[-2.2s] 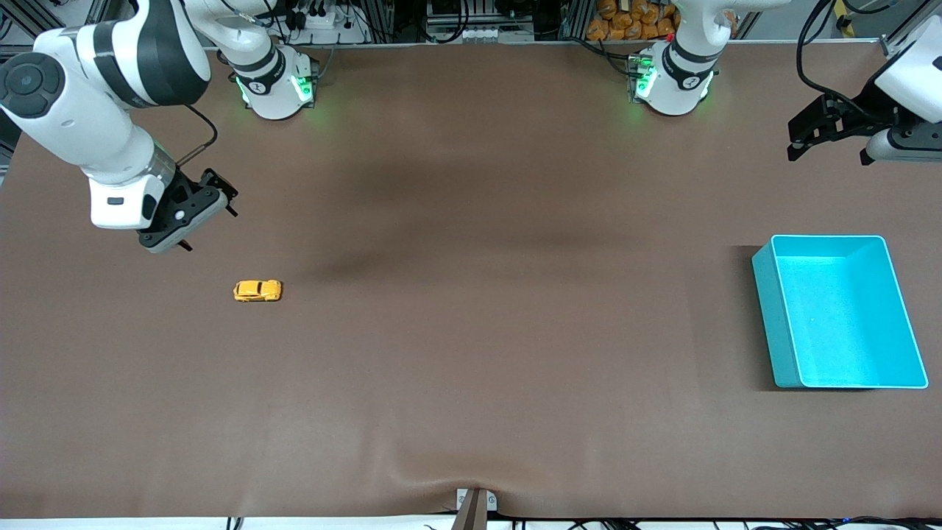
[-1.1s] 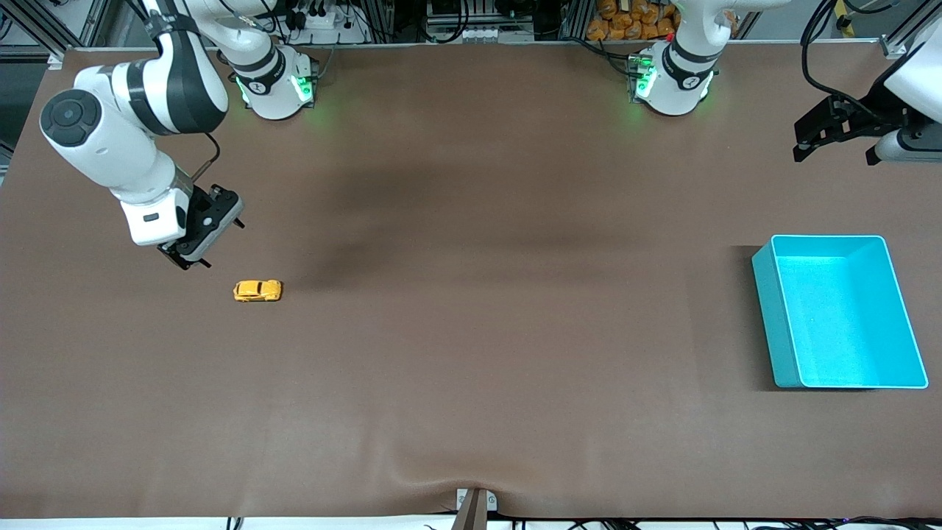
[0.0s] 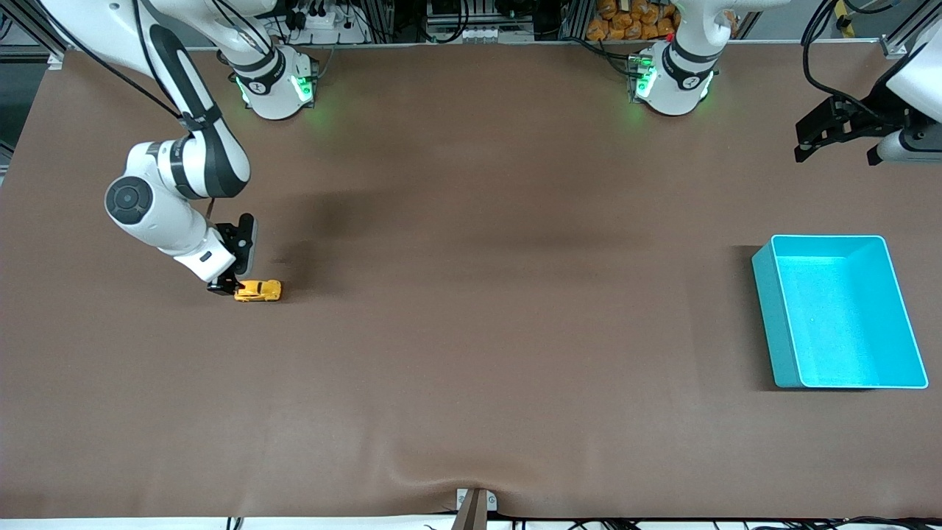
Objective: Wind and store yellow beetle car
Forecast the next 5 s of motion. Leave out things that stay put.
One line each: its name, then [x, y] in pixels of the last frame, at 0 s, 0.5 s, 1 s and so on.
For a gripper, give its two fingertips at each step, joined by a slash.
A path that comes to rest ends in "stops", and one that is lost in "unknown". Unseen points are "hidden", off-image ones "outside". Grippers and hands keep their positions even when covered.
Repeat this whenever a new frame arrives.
yellow beetle toy car: [258, 292] [258, 292] [258, 292] [258, 292] [249, 292] [240, 293] [227, 296] [207, 297] [187, 297] [204, 298] [264, 299]
robot's right gripper: [240, 287]/[244, 256] [248, 292]/[251, 262] [251, 296]/[254, 266] [252, 298]/[255, 273] [251, 295]/[253, 280] [233, 299]/[235, 284] [221, 303]/[224, 288] [200, 303]/[203, 288] [176, 303]/[179, 288] [168, 304]/[172, 286] [146, 319]/[153, 280]

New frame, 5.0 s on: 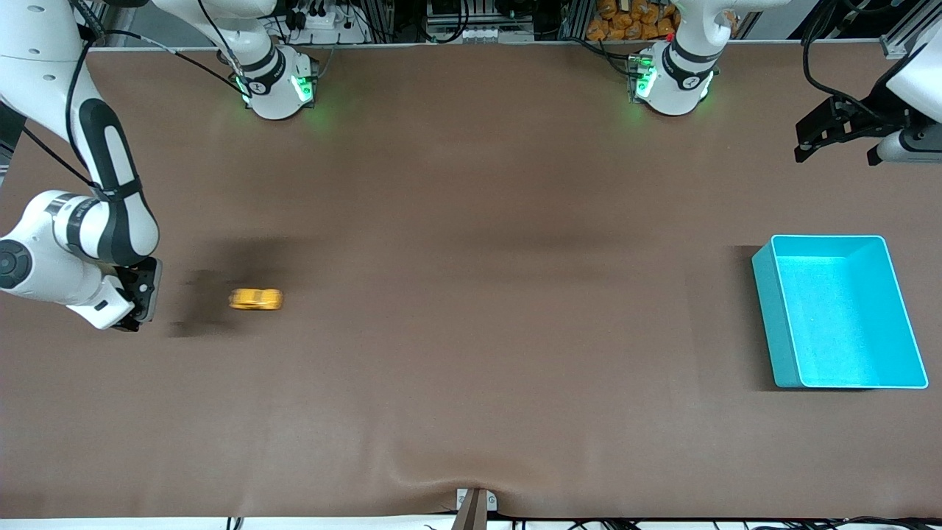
yellow beetle toy car: [256, 299] [442, 298] [628, 291] [729, 281] stops
robot's left gripper: [800, 156]/[867, 159] [800, 156]/[867, 159] [800, 156]/[866, 159] [800, 157]/[866, 160] [814, 182]/[877, 181] [827, 212]/[882, 203] [802, 243]/[845, 218] [772, 272]/[796, 238] [752, 288]/[755, 249] [742, 295]/[739, 256] [734, 295]/[730, 258]
robot's right gripper: [147, 319]/[154, 280] [142, 317]/[149, 278] [141, 317]/[149, 278] [138, 322]/[148, 283] [100, 332]/[124, 289] [63, 303]/[107, 266] outside/[57, 259] outside/[55, 248] [16, 214]/[79, 213] [38, 202]/[98, 200] [40, 198]/[101, 196]

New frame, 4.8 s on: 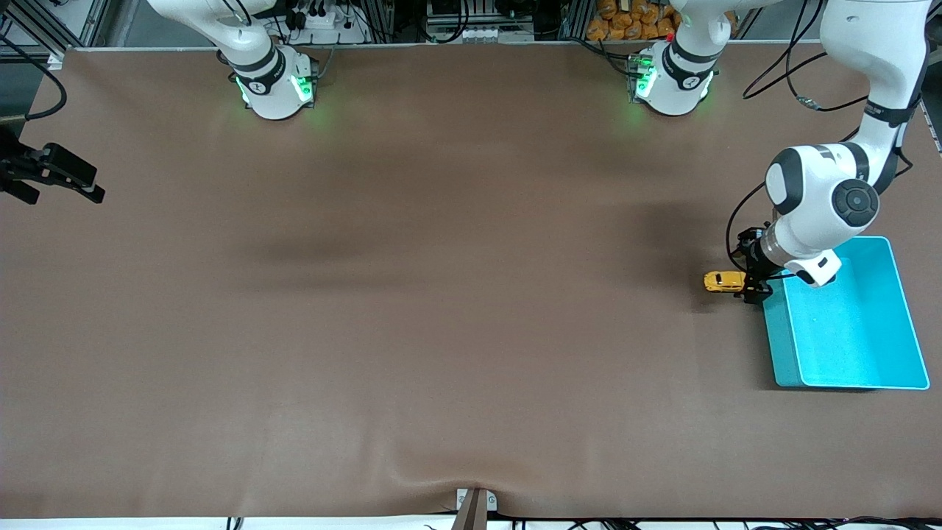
yellow beetle toy car: [729, 281] [729, 281] [729, 281] [752, 286] [780, 291] [808, 296] [833, 297] [858, 298] [854, 303] [835, 309] [830, 310]
robot's left gripper: [738, 295]/[734, 258] [728, 297]/[724, 261] [726, 299]/[722, 269] [721, 300]/[720, 281] [748, 298]/[753, 278] [797, 303]/[809, 285] [828, 299]/[848, 288] [854, 297]/[876, 291] [838, 306]/[858, 303] [821, 308]/[841, 306] [813, 311]/[843, 309]
robot's right gripper: [40, 199]/[100, 197] [33, 190]/[96, 184] [30, 185]/[93, 178] [31, 185]/[94, 177] [24, 183]/[88, 176] [13, 181]/[77, 175] [3, 175]/[67, 170] outside/[61, 168] outside/[60, 167] outside/[59, 165] outside/[47, 164]

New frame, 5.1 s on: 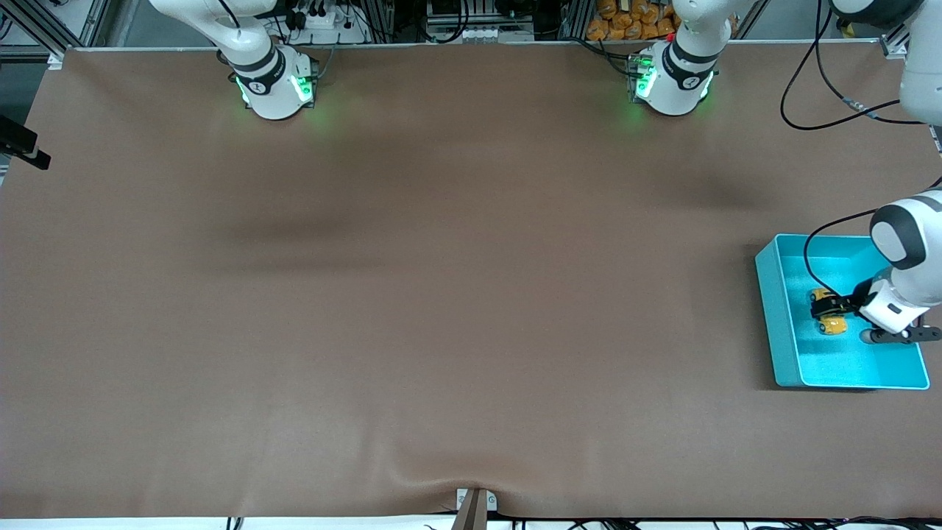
robot's left gripper: [815, 315]/[852, 313] [841, 311]/[887, 310] [832, 296]/[881, 293] [784, 257]/[838, 250] [785, 197]/[846, 190] [802, 159]/[867, 155] stops
robot's right gripper: outside/[47, 164] outside/[46, 164] outside/[46, 164] outside/[48, 158] outside/[39, 147] outside/[31, 146] outside/[29, 144] outside/[40, 152] outside/[53, 175] [6, 197]/[65, 194] [43, 205]/[100, 202]

